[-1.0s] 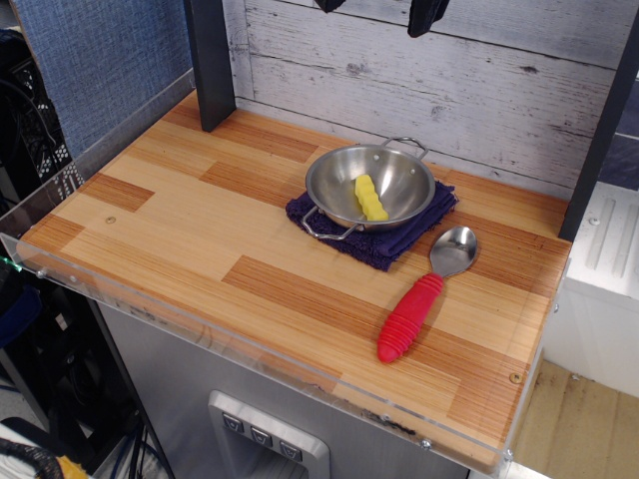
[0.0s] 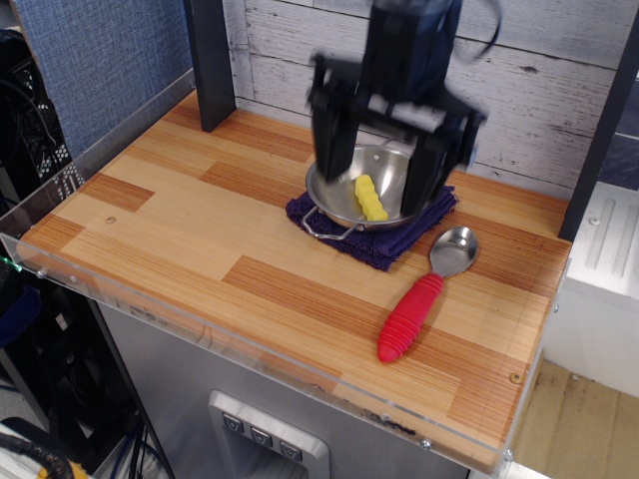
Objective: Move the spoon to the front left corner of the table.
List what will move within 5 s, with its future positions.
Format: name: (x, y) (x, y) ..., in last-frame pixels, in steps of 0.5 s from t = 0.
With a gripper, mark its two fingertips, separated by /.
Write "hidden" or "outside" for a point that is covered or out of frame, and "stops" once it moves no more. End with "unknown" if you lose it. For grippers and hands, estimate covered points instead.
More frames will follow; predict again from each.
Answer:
spoon with red handle: (427, 292) (427, 292) (427, 292) (427, 292) (427, 292) (430, 292) (479, 230) (437, 60) (278, 36) (190, 105) (144, 164)
black robot gripper: (329, 181)/(410, 215) (327, 226)/(406, 259) (345, 266)/(423, 303) (359, 299)/(434, 342) (354, 322)/(422, 363) (375, 331)/(417, 357) (424, 262)/(464, 287) (377, 89)/(420, 103) (224, 56)/(263, 68) (136, 133)/(170, 144) (88, 189)/(118, 201)

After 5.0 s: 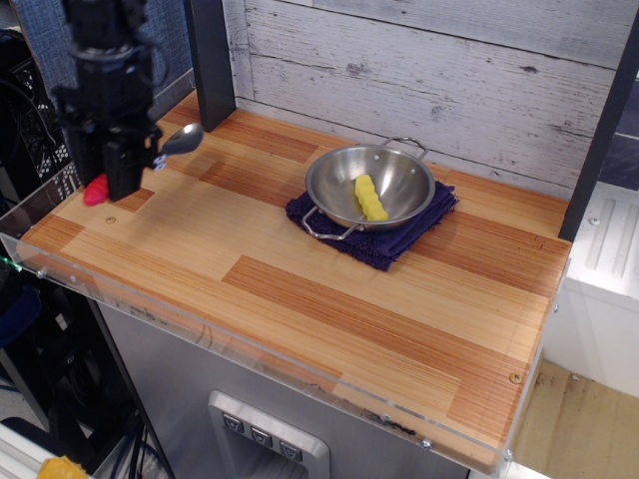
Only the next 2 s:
spoon with red handle: (144, 164) (128, 192) (131, 213) stops
black robot gripper: (88, 189)/(118, 201) (72, 215)/(102, 228) (78, 246)/(108, 257) (72, 240)/(118, 255) (68, 224)/(126, 245)

